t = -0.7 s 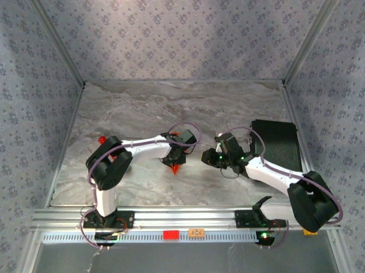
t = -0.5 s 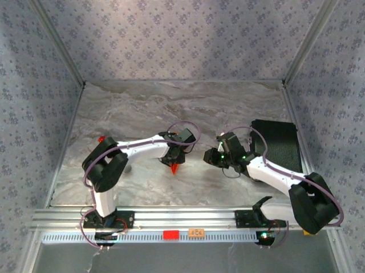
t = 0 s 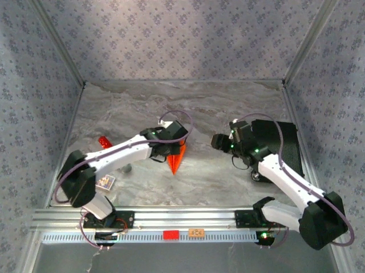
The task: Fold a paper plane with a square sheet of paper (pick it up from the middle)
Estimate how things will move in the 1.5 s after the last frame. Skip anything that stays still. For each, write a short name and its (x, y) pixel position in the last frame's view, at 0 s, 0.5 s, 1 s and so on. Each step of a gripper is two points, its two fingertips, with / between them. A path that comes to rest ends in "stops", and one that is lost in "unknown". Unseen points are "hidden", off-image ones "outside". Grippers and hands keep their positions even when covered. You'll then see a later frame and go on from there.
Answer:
robot's left gripper: (165, 147)/(174, 147) (109, 130)/(131, 126) (97, 133)/(117, 130) (101, 137)/(120, 134)
robot's right gripper: (214, 140)/(226, 143) (240, 128)/(258, 130) (242, 133)/(259, 132) (243, 129)/(262, 129)

